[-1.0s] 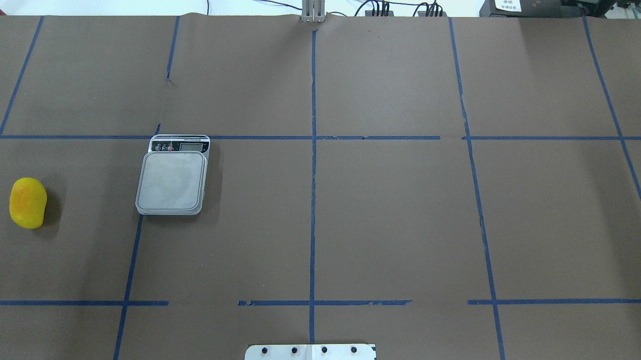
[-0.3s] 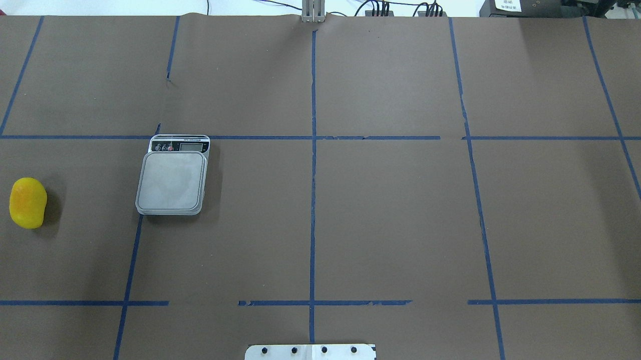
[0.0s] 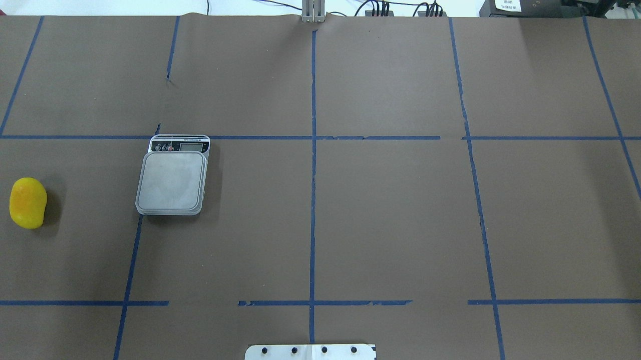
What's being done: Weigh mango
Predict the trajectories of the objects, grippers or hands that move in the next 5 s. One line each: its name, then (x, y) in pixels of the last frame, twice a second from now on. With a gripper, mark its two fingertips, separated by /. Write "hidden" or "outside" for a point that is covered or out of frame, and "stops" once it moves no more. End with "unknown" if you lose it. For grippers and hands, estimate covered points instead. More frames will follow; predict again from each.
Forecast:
yellow mango: (28, 203) (28, 203) (28, 203) (28, 203) (28, 203) (24, 198) (25, 172) (80, 133) (133, 154) (144, 160) (150, 164)
black robot gripper: outside outside (20, 171)/(0, 172) (41, 190)/(2, 196) (47, 200)/(10, 204) (44, 198)/(6, 199) (45, 171)/(4, 170) (100, 130)/(60, 129) (150, 152)/(115, 152) (161, 156)/(124, 158) (169, 159)/(130, 162)

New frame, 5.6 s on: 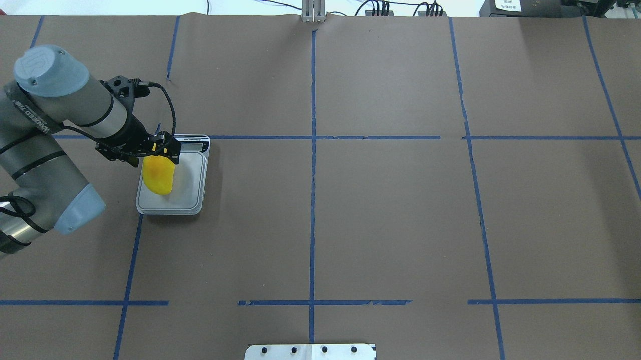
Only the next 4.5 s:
black robot gripper: (177, 162)/(136, 166) (96, 132)/(66, 134) (19, 104)/(0, 104) outside outside outside outside outside outside outside

